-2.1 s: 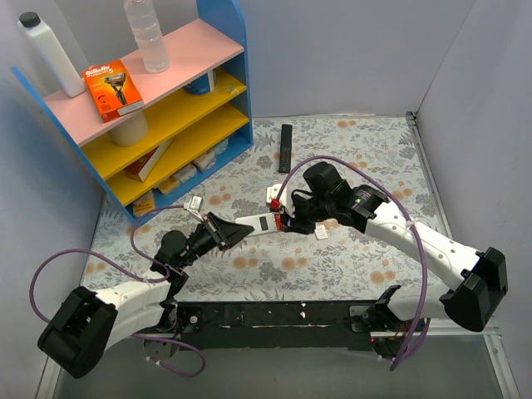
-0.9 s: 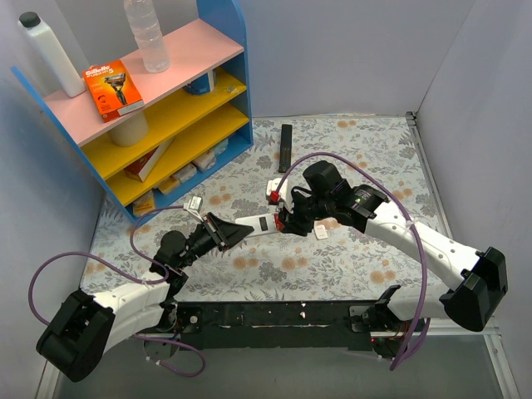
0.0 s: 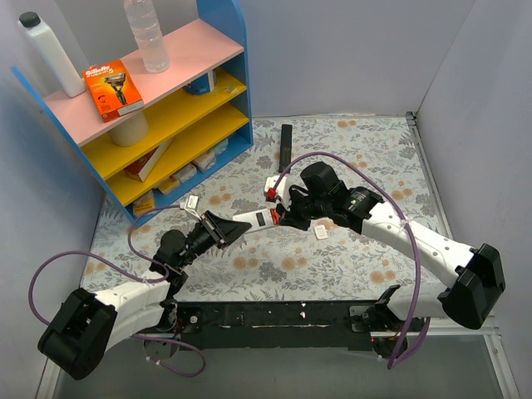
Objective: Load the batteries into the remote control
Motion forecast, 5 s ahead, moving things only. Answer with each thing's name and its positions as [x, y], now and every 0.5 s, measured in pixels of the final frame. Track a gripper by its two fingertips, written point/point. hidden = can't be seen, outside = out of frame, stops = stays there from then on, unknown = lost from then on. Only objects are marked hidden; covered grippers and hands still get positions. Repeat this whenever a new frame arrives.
white remote control: [256, 220] [255, 219] [256, 217] [260, 222] [260, 228] [259, 234] [257, 239] [256, 243] [254, 246] stops
robot's left gripper: [251, 225]/[251, 224] [249, 224]/[250, 223] [252, 221]/[253, 220] [255, 226]/[257, 226] [255, 233]/[257, 232] [251, 238]/[253, 236] [250, 240]/[252, 238] [252, 245]/[254, 242] [238, 255]/[251, 245] [221, 252]/[243, 239] [234, 210]/[255, 222]
robot's right gripper: [279, 221]/[279, 221] [278, 219]/[278, 219] [278, 219]/[278, 219] [278, 222]/[278, 222] [281, 203]/[291, 192] [322, 234]/[341, 228] [315, 236]/[324, 233] [314, 235]/[319, 233] [317, 234]/[317, 234] [312, 228]/[312, 228] [290, 216]/[290, 216]

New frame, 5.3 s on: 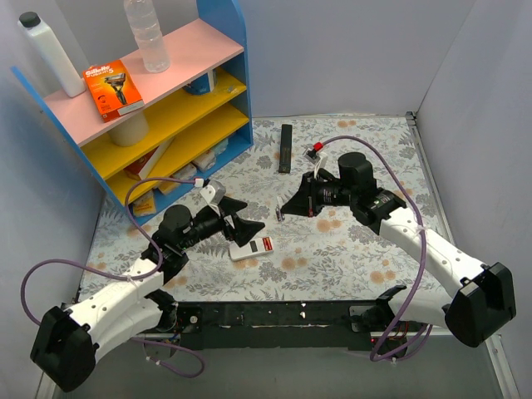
white battery cover: [278, 204] [273, 203] [270, 202] [270, 202] [273, 211] [275, 216] hidden hidden hidden hidden hidden
robot's left gripper: [247, 204]/[265, 224] [264, 195]/[279, 225] [267, 193]/[281, 222] [271, 196]/[280, 215] [272, 203]/[279, 219] [269, 223]/[277, 235] [268, 236]/[276, 246] [265, 240]/[273, 252] stops
robot's right gripper: [281, 209]/[281, 209] [275, 210]/[275, 210] [273, 209]/[273, 209] [273, 208]/[273, 208] [275, 208]/[278, 207] [293, 205]/[307, 204] [285, 221]/[294, 222] [312, 236]/[323, 238] [316, 239]/[327, 242] [314, 240]/[325, 243] [312, 241]/[322, 244]

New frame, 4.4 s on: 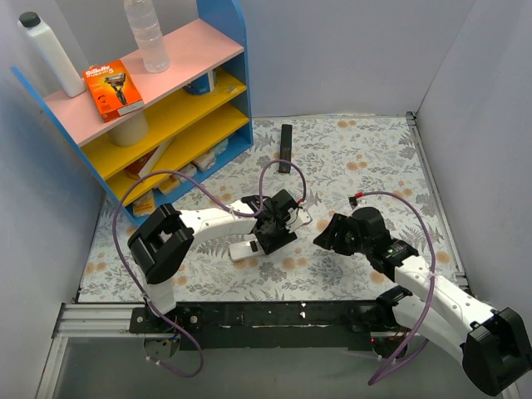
robot's left gripper: [264, 238]/[271, 251] [264, 238]/[271, 251] [261, 239]/[270, 255] [261, 234]/[273, 254] [243, 221]/[266, 236] [210, 235]/[237, 229] [207, 239]/[232, 228] [206, 243]/[231, 230] [206, 246]/[231, 234] [238, 225]/[263, 230] [265, 231]/[283, 244]
robot's right gripper: [315, 240]/[325, 243] [312, 241]/[322, 244] [312, 241]/[322, 244] [310, 242]/[320, 244] [296, 241]/[312, 233] [280, 256]/[294, 237] [276, 257]/[288, 239] [277, 253]/[284, 242] [277, 250]/[284, 238] [298, 220]/[308, 211] [321, 216]/[333, 209]

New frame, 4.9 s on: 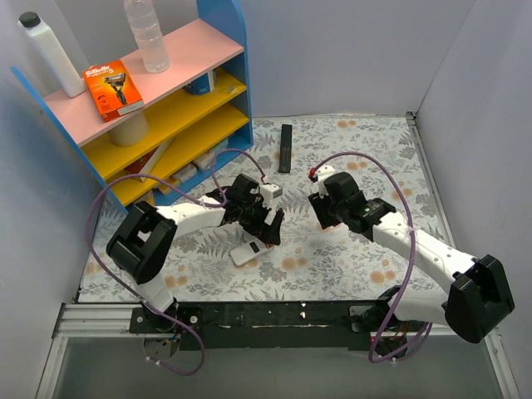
robot's left gripper: [261, 231]/[280, 243] [277, 244]/[291, 261] [264, 225]/[284, 236] [206, 231]/[231, 221] [186, 239]/[208, 224] [181, 237]/[203, 221] stops
robot's right gripper: [320, 216]/[332, 209] [326, 218]/[338, 211] [315, 227]/[326, 218] [282, 247]/[286, 235] [269, 260]/[271, 247] [270, 260]/[272, 247] [270, 261]/[271, 248] [268, 259]/[269, 245] stops

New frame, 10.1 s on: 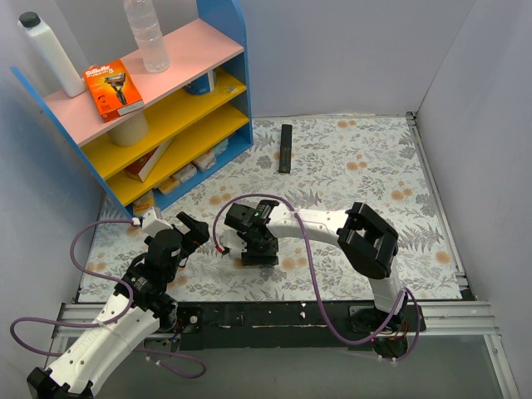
robot's left gripper: [183, 238]/[205, 223] [183, 238]/[206, 223] [187, 240]/[210, 225] [205, 249]/[230, 240] [217, 252]/[239, 247] [221, 253]/[242, 249] [223, 253]/[242, 251] [226, 254]/[243, 252] [231, 254]/[243, 253] [233, 256]/[243, 255] [236, 260]/[245, 259]
robot's right gripper: [272, 265]/[271, 248] [271, 266]/[270, 248] [269, 256]/[275, 240] [283, 257]/[295, 254] [277, 254]/[287, 255] [278, 258]/[287, 260] [275, 260]/[283, 262] [274, 258]/[282, 260] [274, 256]/[281, 257] [272, 255]/[278, 256] [277, 253]/[281, 254]

